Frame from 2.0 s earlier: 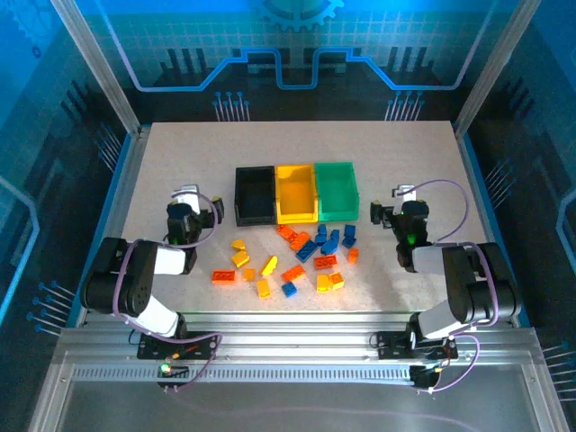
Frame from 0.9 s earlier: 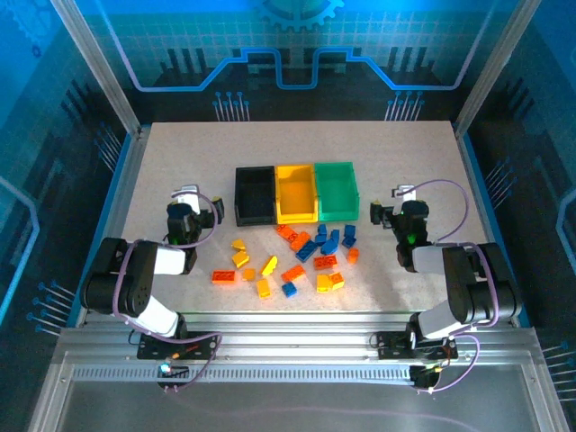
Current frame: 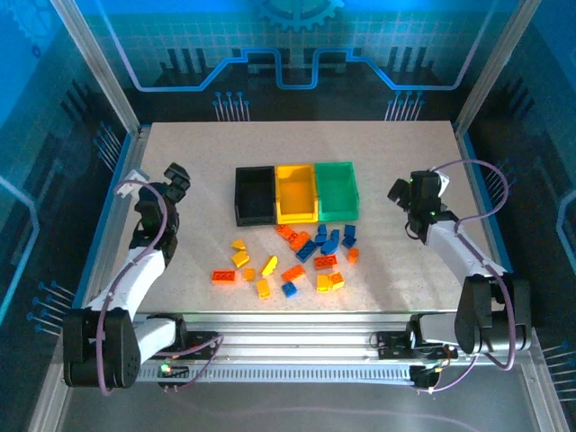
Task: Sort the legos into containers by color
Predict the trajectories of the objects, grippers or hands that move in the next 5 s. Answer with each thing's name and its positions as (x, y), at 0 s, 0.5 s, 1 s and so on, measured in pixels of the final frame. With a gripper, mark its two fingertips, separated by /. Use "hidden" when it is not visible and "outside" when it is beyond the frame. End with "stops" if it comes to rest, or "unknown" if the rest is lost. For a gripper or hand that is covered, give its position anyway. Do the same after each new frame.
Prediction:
small orange brick: (353, 256) (353, 256) (353, 256) (352, 256) hidden hidden hidden (330, 186) (331, 186) (331, 186) hidden
robot's left gripper: (151, 190)/(172, 167) (205, 194)/(225, 175) (232, 223)/(254, 209) (232, 228)/(254, 214) (228, 241)/(252, 226) (224, 245)/(249, 230) (226, 245)/(252, 232) (228, 248)/(253, 235) stops
robot's right gripper: (402, 188)/(429, 205) (353, 229)/(378, 233) (349, 247)/(367, 250) (349, 250)/(358, 252) (331, 194)/(341, 195) (331, 181)/(348, 184) (345, 208)/(368, 214) (344, 233)/(365, 239) (347, 235)/(364, 241) (351, 238)/(360, 240) (307, 189)/(317, 190)

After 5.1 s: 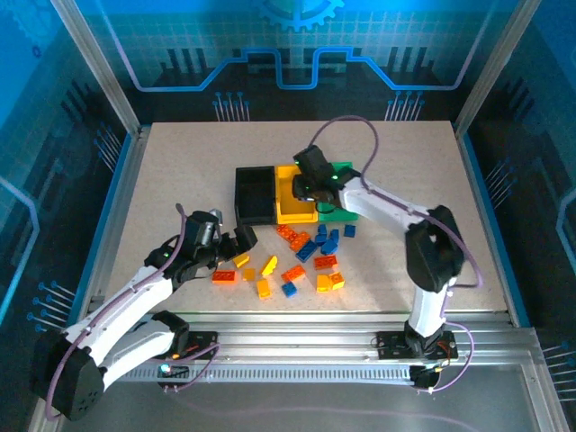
long yellow brick: (269, 266) (269, 266) hidden hidden hidden (250, 195) (261, 192) stops
robot's left gripper: (228, 250)/(253, 237) (230, 253)/(256, 244) (259, 256)/(281, 261) (261, 263)/(276, 268) (266, 250)/(273, 252) (246, 188)/(252, 186) (241, 187)/(264, 181) (226, 192)/(255, 183) (205, 219)/(235, 210) (203, 221)/(233, 211) (204, 238)/(234, 227)
robot's right gripper: (299, 187)/(309, 187) (289, 188)/(308, 187) (312, 201)/(332, 202) (323, 201)/(343, 204) (327, 202)/(347, 206) (333, 216)/(353, 220) (335, 228)/(357, 231) (284, 275)/(304, 265) (253, 292)/(271, 279) (264, 288)/(272, 282) (258, 205)/(268, 203)

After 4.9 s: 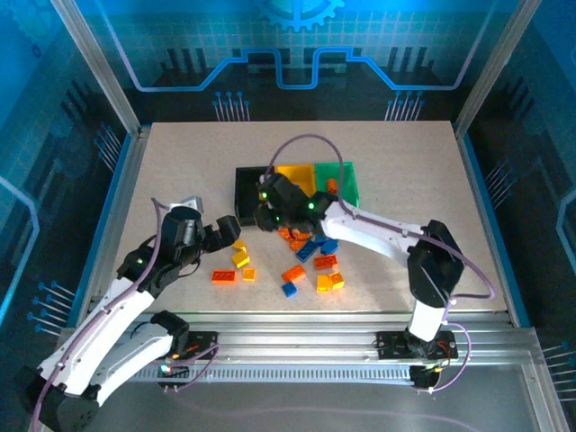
small yellow brick: (239, 245) hidden hidden hidden hidden hidden (264, 204) stops
robot's left gripper: (204, 234)/(233, 223) (208, 245)/(235, 235) (222, 248)/(245, 242) (230, 246)/(245, 243) (231, 234)/(240, 232) (253, 189)/(262, 187) (250, 190)/(273, 186) (229, 202)/(260, 195) (208, 236)/(238, 226) (203, 239)/(234, 229) (201, 246)/(231, 234)
robot's right gripper: (261, 218)/(271, 214) (250, 199)/(265, 196) (253, 198)/(272, 195) (270, 202)/(290, 198) (285, 213)/(305, 210) (307, 233)/(328, 231) (311, 246)/(333, 244) (279, 286)/(300, 276) (284, 290)/(298, 283) (284, 278)/(292, 274) (288, 192)/(298, 191)

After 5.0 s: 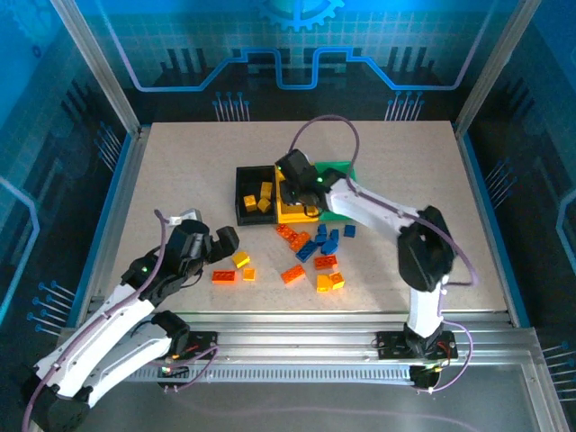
long orange brick: (223, 277) (223, 277) (223, 277) (223, 277) hidden hidden hidden hidden hidden hidden (337, 201)
robot's left gripper: (201, 246)/(231, 234) (199, 257)/(229, 243) (199, 281)/(223, 256) (212, 288)/(227, 264) (216, 286)/(226, 271) (219, 272)/(225, 265) (265, 205)/(273, 201) (325, 180)/(334, 180) (334, 175)/(354, 175) (306, 181)/(331, 179) (262, 228)/(285, 226)
robot's right gripper: (288, 192)/(298, 190) (284, 186)/(303, 185) (284, 194)/(304, 192) (299, 199)/(319, 198) (308, 198)/(328, 198) (315, 200)/(336, 200) (332, 213)/(352, 215) (348, 228)/(369, 230) (351, 230)/(374, 233) (349, 232)/(369, 235) (343, 225)/(362, 229)

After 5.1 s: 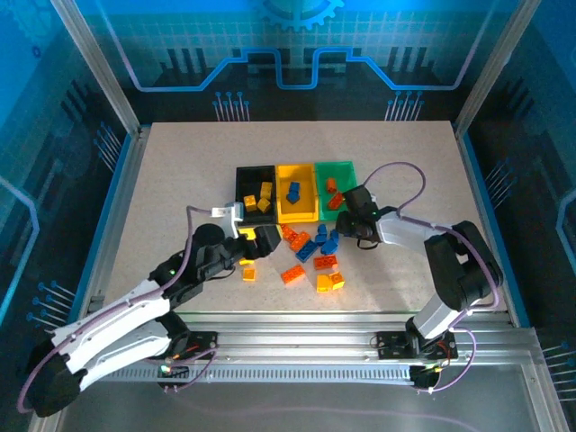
long orange brick: (293, 274) (293, 274) (293, 274) (293, 274) (293, 274) (293, 274) (293, 274) hidden (314, 203) (337, 173) (339, 179)
robot's left gripper: (257, 230)/(280, 228) (242, 236)/(266, 232) (230, 245)/(256, 239) (225, 250)/(251, 245) (253, 263)/(281, 267) (276, 269)/(298, 284) (290, 272)/(300, 281) (291, 264)/(299, 270) (315, 197)/(323, 199) (332, 177)/(346, 179) (311, 184)/(338, 184)
robot's right gripper: (344, 224)/(361, 228) (353, 231)/(362, 233) (307, 204)/(317, 204) (287, 189)/(308, 188) (307, 205)/(330, 205) (322, 214)/(345, 215) (330, 211)/(353, 214) (336, 211)/(359, 215) (348, 215)/(370, 220) (350, 220)/(374, 226) (334, 237)/(357, 238)

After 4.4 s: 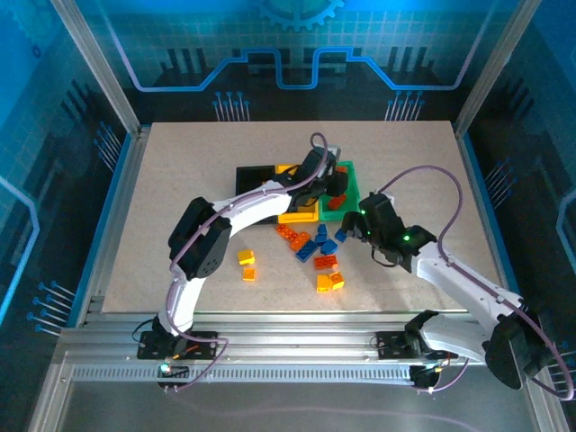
long orange brick: (337, 172) (339, 178) (341, 184) stops
small yellow brick: (337, 281) (337, 281) (337, 281) (337, 281) hidden hidden hidden (257, 197) stops
robot's left gripper: (332, 179)/(343, 180) (315, 182)/(343, 183) (278, 239)/(303, 243) (246, 253)/(272, 254) (234, 254)/(262, 254) (216, 258)/(245, 256) (213, 263)/(241, 259) (213, 263)/(241, 259) (213, 265)/(241, 261) stops
robot's right gripper: (350, 220)/(373, 225) (338, 231)/(361, 234) (328, 274)/(349, 270) (331, 278)/(346, 275) (330, 260)/(339, 257) (263, 203)/(272, 200) (248, 189)/(266, 185) (267, 214)/(293, 208) (315, 283)/(340, 277) (317, 283)/(329, 280) (283, 238)/(294, 235)

